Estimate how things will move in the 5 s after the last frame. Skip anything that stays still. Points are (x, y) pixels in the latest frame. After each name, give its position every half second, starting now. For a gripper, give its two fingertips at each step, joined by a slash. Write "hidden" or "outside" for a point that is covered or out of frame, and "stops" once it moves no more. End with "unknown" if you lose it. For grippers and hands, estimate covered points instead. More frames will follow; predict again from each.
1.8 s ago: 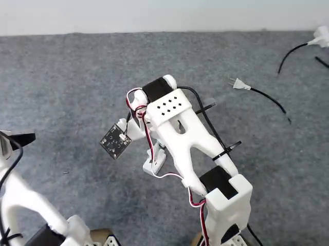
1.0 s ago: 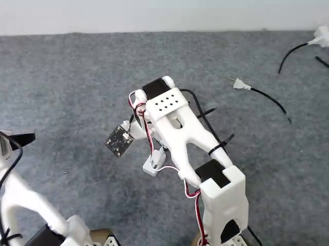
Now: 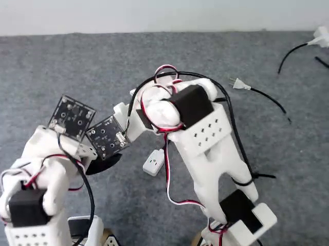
left gripper: (77, 112)/(122, 154) (88, 112)/(136, 155) (82, 110)/(134, 149) (54, 102)/(112, 134) (49, 103)/(108, 134) (42, 107)/(103, 137) (38, 110)/(99, 142) (30, 114)/(91, 145) (44, 105)/(106, 133) (55, 101)/(114, 133) (66, 105)/(119, 138)
right gripper: (140, 122)/(136, 116) (135, 125)/(131, 118) (134, 126)/(130, 119) (124, 128)/(120, 121) (121, 127)/(118, 119) (121, 127)/(118, 119) (121, 127)/(118, 119) (121, 127)/(118, 119) (122, 125)/(119, 118) (124, 126)/(121, 119) (126, 126)/(123, 119)

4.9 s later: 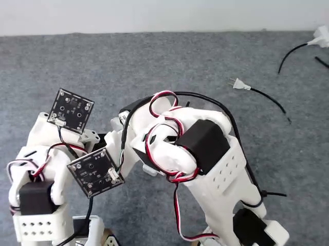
white plug with black cord: (124, 122) (124, 120) (126, 124) (129, 122) hidden hidden hidden hidden (158, 160) (157, 159) (155, 153)
left gripper: (69, 100)/(122, 134) (51, 122)/(107, 151) (31, 144)/(94, 164) (35, 145)/(96, 163) (22, 143)/(82, 150) (4, 142)/(63, 135) (0, 142)/(59, 132) (0, 143)/(59, 133) (0, 141)/(60, 134) (0, 134)/(61, 135) (0, 129)/(59, 132)
right gripper: (126, 127)/(123, 119) (126, 125)/(123, 118) (128, 128)/(125, 121) (132, 128)/(129, 121) (138, 127)/(135, 120) (145, 125)/(141, 119) (151, 136)/(147, 130) (158, 150)/(153, 145) (162, 159)/(156, 154) (160, 159)/(155, 153) (158, 151)/(152, 146)

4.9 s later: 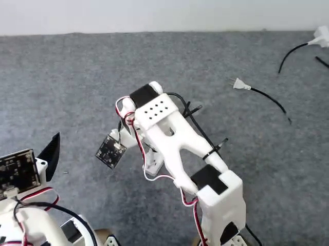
white plug with black cord: (155, 154) (152, 147) (151, 143) (135, 121) (121, 105) (118, 114) (119, 115) hidden hidden hidden (124, 113)
left gripper: (0, 129)/(60, 132) (0, 129)/(59, 131) (0, 128)/(59, 131) (14, 121)/(82, 126) (28, 112)/(102, 121) (33, 107)/(105, 118) (40, 107)/(107, 119) (51, 106)/(114, 122) (55, 109)/(116, 127) (48, 118)/(109, 137) (41, 127)/(103, 147)
right gripper: (158, 153)/(153, 147) (155, 146)/(150, 141) (154, 142)/(148, 137) (139, 123)/(135, 117) (126, 109)/(123, 102) (122, 120)/(119, 113) (122, 121)/(119, 114) (122, 125)/(118, 118) (121, 127)/(117, 120) (120, 128)/(115, 122) (118, 129)/(113, 123)

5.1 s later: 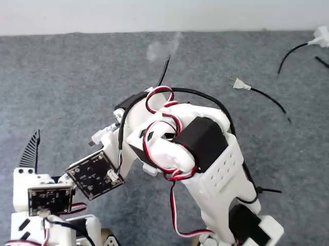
white plug with black cord: (124, 113) (125, 112) (125, 112) (130, 109) (148, 102) (163, 116) (177, 132) (190, 151) (198, 161) stops
left gripper: (39, 129)/(101, 149) (43, 119)/(104, 141) (57, 113)/(112, 142) (57, 118)/(113, 149) (49, 132)/(112, 161) (55, 134)/(116, 159) (59, 135)/(118, 158) (61, 136)/(119, 159) (63, 137)/(119, 159) stops
right gripper: (118, 129)/(113, 124) (118, 128)/(113, 122) (118, 128)/(114, 122) (123, 125)/(119, 119) (143, 116)/(138, 110) (162, 123)/(160, 117) (178, 137)/(177, 130) (192, 154)/(190, 148) (200, 165)/(198, 159) stops

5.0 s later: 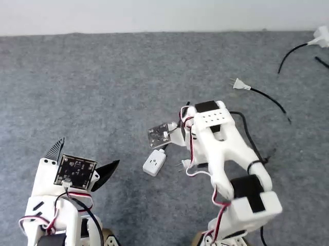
white plug with black cord: (199, 161) (201, 160) (198, 153) (193, 146) (166, 136) (147, 142) hidden hidden hidden hidden hidden
left gripper: (64, 137)/(120, 160) (64, 137)/(120, 160) (67, 136)/(123, 160) (70, 134)/(126, 160) (83, 131)/(139, 167) (84, 123)/(140, 157) (81, 122)/(139, 157) (76, 121)/(136, 156) (70, 120)/(131, 156) (69, 118)/(128, 156) (74, 115)/(127, 157)
right gripper: (202, 166)/(199, 159) (202, 164)/(200, 158) (200, 157)/(198, 151) (197, 149)/(195, 143) (169, 140)/(167, 133) (152, 146)/(150, 139) (145, 145)/(143, 139) (139, 146)/(137, 140) (133, 148)/(131, 141) (129, 150)/(127, 143) (128, 150)/(126, 144)

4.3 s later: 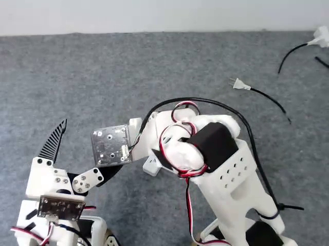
left gripper: (66, 119)/(129, 156) (72, 116)/(128, 157) (78, 113)/(126, 158) (81, 114)/(127, 159) (47, 123)/(103, 145) (17, 132)/(76, 133) (5, 138)/(57, 130) (0, 141)/(50, 129) stops
right gripper: (130, 149)/(127, 142) (129, 150)/(127, 143) (128, 151)/(126, 144) (128, 156)/(126, 150) (133, 153)/(131, 146) (142, 148)/(142, 142) (152, 147)/(155, 141) (156, 149)/(160, 144) (156, 155)/(160, 149) (156, 157)/(160, 151) (157, 153)/(161, 147)

